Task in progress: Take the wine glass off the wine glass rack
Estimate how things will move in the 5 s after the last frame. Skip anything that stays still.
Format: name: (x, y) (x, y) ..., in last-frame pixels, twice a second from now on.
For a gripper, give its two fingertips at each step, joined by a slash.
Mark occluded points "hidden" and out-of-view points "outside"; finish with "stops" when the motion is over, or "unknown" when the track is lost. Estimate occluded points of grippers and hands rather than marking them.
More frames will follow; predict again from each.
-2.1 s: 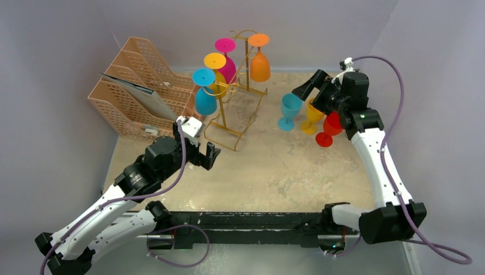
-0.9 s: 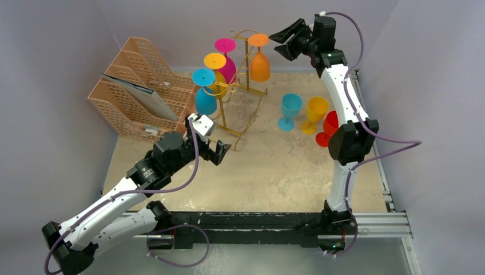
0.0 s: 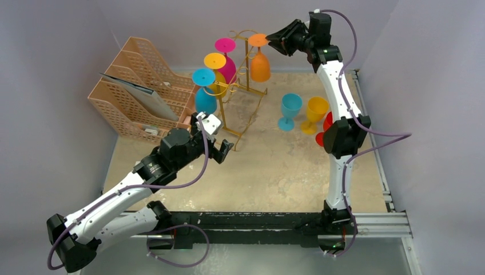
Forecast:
orange wine glass: (259, 60) (259, 62) (262, 60) (261, 60) (260, 60) (261, 57) (265, 57) (268, 61) (271, 66) (274, 73) (259, 113)
robot's left gripper: (214, 125)/(233, 143) (214, 124)/(234, 142) (214, 124)/(234, 142) (214, 124)/(233, 142) (213, 124)/(233, 142) (214, 124)/(233, 143) (214, 124)/(233, 143) (215, 124)/(234, 143) (215, 125)/(234, 142) (211, 129)/(231, 143) (214, 137)/(229, 152)
robot's right gripper: (267, 38)/(269, 43) (267, 40)/(268, 41) (268, 39)/(268, 40) (267, 40)/(267, 40) (266, 39)/(266, 39) (270, 36)/(270, 37) (271, 37)/(271, 37) (275, 37)/(275, 37) (279, 41)/(279, 41) (279, 58)/(280, 58) (263, 107)/(263, 107)

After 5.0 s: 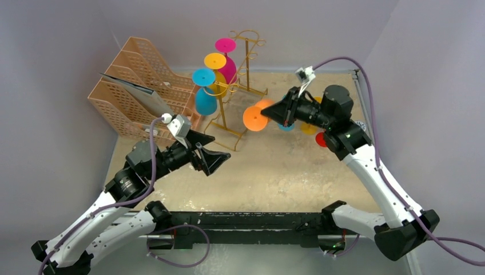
orange wine glass: (258, 115) (248, 134) (245, 137) (244, 140) (239, 137) (246, 141) (247, 136) (247, 132) (246, 130) (244, 131) (243, 133)
robot's left gripper: (216, 137)/(230, 153) (235, 144)/(244, 155) (235, 142)/(243, 151) (241, 145)/(243, 148) (243, 148)/(244, 149) (246, 149)/(247, 151) (247, 149)/(251, 154) (243, 140)/(246, 143) (246, 145)/(247, 147) stops
robot's right gripper: (261, 111)/(262, 110) (251, 131)/(251, 130) (249, 135)/(249, 135) (249, 137)/(249, 137) (248, 142)/(249, 139) (247, 145)/(247, 144) (247, 138)/(247, 138) (247, 137)/(247, 137) (247, 135)/(247, 135) (246, 136)/(246, 135) (248, 140)/(254, 128)

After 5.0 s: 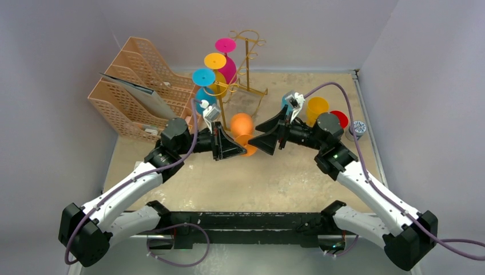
orange wine glass: (242, 133) (238, 137) (236, 146) (240, 150) (241, 150) (243, 152) (243, 153) (244, 154) (244, 153) (245, 153) (262, 143)
robot's left gripper: (246, 149)/(246, 150) (236, 163)/(236, 164) (230, 175)/(230, 176) (229, 179)/(228, 180) (229, 179)/(229, 180) (229, 180)/(229, 181) (229, 181)/(229, 182) (229, 181)/(228, 183) (229, 180)/(228, 183) (230, 164)/(226, 188) (217, 140)/(225, 166)
robot's right gripper: (249, 140)/(255, 127) (256, 127)/(273, 121) (259, 117)/(267, 118) (256, 120)/(259, 120) (248, 131)/(249, 132) (247, 135)/(247, 135) (247, 136)/(247, 137) (247, 137)/(247, 137) (247, 137)/(247, 137) (248, 139)/(248, 139) (263, 133)/(263, 133)

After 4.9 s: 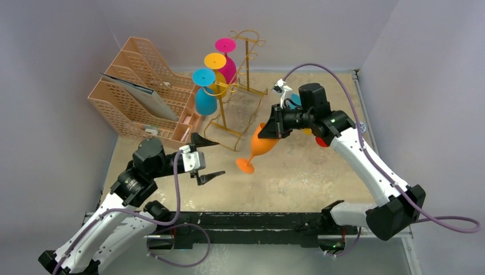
orange wine glass: (259, 145) (276, 130) (280, 125) stops
robot's left gripper: (220, 144)/(225, 170) (206, 130)/(223, 147) (200, 131)/(219, 145) (200, 131)/(218, 147) (200, 131)/(219, 147) (200, 131)/(219, 147) (200, 131)/(218, 146) (199, 131)/(218, 146) (198, 130)/(217, 146) (195, 131)/(216, 146) (193, 120)/(215, 136)
robot's right gripper: (259, 135)/(259, 135) (278, 122)/(279, 122) (274, 121)/(275, 121) (271, 122)/(271, 122) (273, 119)/(274, 119) (271, 118)/(273, 117) (271, 118)/(272, 118) (272, 118)/(273, 118) (272, 118)/(274, 117) (262, 116)/(273, 112) (265, 119)/(280, 116)

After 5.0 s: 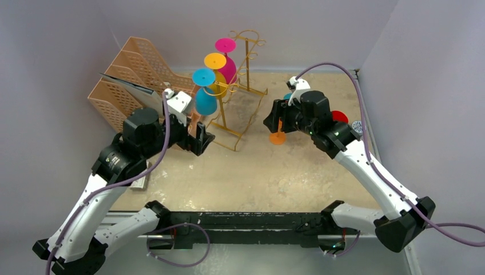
blue wine glass: (205, 93) (205, 93) (205, 93) (205, 93) (205, 92) (205, 91) (205, 92) (202, 91) (199, 88) (196, 84) (193, 81)
robot's left gripper: (192, 119)/(214, 135) (172, 85)/(198, 89) (186, 69)/(200, 67) (191, 70)/(201, 68) (199, 75)/(204, 73) (200, 75)/(203, 74) (200, 75)/(203, 74) (198, 75)/(201, 75) (197, 74)/(199, 74) stops
robot's right gripper: (265, 121)/(280, 118) (262, 125)/(276, 124) (263, 129)/(278, 127) (264, 131)/(279, 130) stops

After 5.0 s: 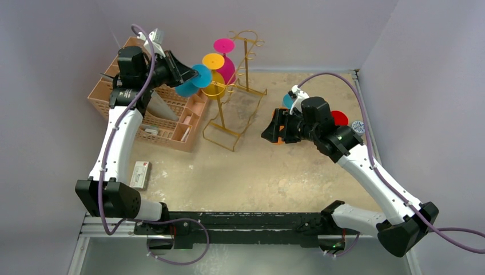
blue wine glass: (192, 81) (185, 83) (192, 84) (198, 85) (202, 86) (195, 83) (189, 80) (178, 80) (181, 109) (193, 146) (199, 162)
yellow wine glass: (214, 77) (203, 79) (209, 79) (214, 80) stops
robot's left gripper: (196, 72)/(197, 72) (189, 71)/(190, 71) (190, 72)/(191, 72) (199, 72)/(199, 71) (202, 73)/(202, 72) (193, 68)/(194, 67) (189, 64)/(189, 64) (172, 66)/(173, 66) (180, 103)/(181, 104) (194, 146)/(194, 146) (198, 156)/(198, 156)
robot's right gripper: (263, 134)/(278, 133) (264, 135)/(279, 134) (264, 135)/(279, 134) (264, 135)/(279, 134) (262, 133)/(277, 132) (262, 133)/(277, 133) (262, 134)/(277, 133) (262, 133)/(277, 132) (267, 139)/(281, 139) (270, 152)/(282, 151) (269, 162)/(280, 161)

